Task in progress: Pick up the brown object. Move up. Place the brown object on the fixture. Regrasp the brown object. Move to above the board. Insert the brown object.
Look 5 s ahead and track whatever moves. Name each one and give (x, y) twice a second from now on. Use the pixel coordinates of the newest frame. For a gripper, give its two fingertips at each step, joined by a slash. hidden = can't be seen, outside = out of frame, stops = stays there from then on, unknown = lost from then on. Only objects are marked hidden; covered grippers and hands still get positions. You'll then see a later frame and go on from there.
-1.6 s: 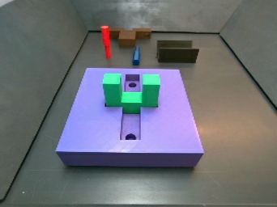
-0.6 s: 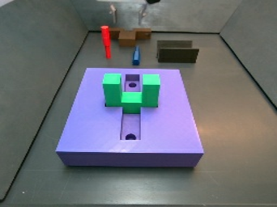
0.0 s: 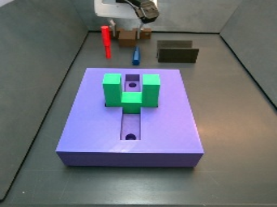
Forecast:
brown T-shaped block: (128, 36) (128, 36) (128, 36) (128, 36) (127, 36) (127, 36) (128, 35) (128, 35) (128, 24) (136, 18) (146, 15)
gripper: (137, 37)/(115, 35) (138, 41)/(116, 38) (138, 43)/(116, 41) (137, 43)/(116, 42) (133, 43)/(119, 42) (130, 43)/(120, 42) (131, 41)/(122, 40) (132, 41)/(122, 40) (131, 28)/(121, 27) (140, 23)/(129, 23) (151, 18)/(139, 18)

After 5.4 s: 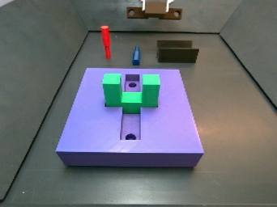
brown T-shaped block: (155, 11) (165, 13) (175, 15) (184, 22) (190, 32) (188, 42) (184, 43) (181, 44) stops
gripper: (161, 11)/(148, 11) (173, 11)/(159, 10) (183, 12)/(169, 12) (199, 13)/(184, 14) (201, 30)/(187, 31) (198, 40)/(185, 40) (193, 42)/(180, 43) (198, 42)/(174, 43) (206, 29)/(176, 29) (213, 26)/(183, 26) (214, 21)/(184, 19)

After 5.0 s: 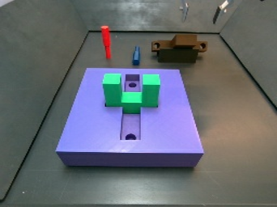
gripper: (214, 21)/(184, 19) (208, 16)/(177, 15) (210, 17)/(179, 17) (209, 23)/(179, 24) (204, 30)/(175, 32) (200, 36)/(172, 38) (199, 39)/(171, 41) (197, 40)/(169, 43) (197, 42)/(169, 44) (197, 42)/(169, 44) (191, 42)/(174, 43)

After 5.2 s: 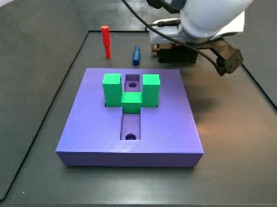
brown T-shaped block: (181, 44) (181, 44) (182, 30) (185, 13) (187, 0) hidden hidden hidden (140, 0) (135, 3) (134, 16)
gripper: (189, 42)/(177, 43) (189, 42)/(176, 43) (188, 40)/(176, 41) (189, 34)/(176, 34) outside outside outside outside outside outside outside

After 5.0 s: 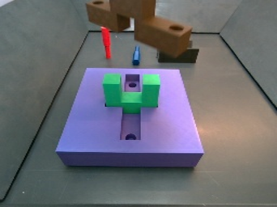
brown T-shaped block: (134, 16) (132, 35) (134, 49) (141, 61) (137, 72) (133, 82) (128, 88) (128, 95) (129, 98) (130, 99) (132, 99)
gripper: outside (134, 14)/(123, 7) (131, 22)/(126, 14) (138, 35)/(136, 25) (135, 46)/(135, 35) (133, 59)/(134, 48) (128, 65)/(130, 54) (129, 73)/(131, 62) (128, 77)/(129, 65) (131, 77)/(131, 66) (135, 78)/(135, 66)

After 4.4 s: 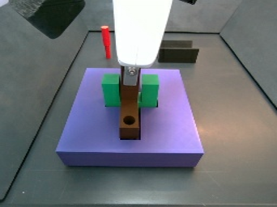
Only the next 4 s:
brown T-shaped block: (130, 99) (131, 99) (133, 99) (135, 99) (135, 98) (134, 99) (131, 100) (130, 102) (129, 107)
gripper: (129, 77)/(129, 65) (135, 78)/(135, 67) (135, 78)/(135, 66) (137, 78)/(136, 67) (136, 77)/(135, 66) (135, 78)/(134, 66) (131, 79)/(132, 67) (130, 84)/(131, 72) (128, 88)/(129, 76)

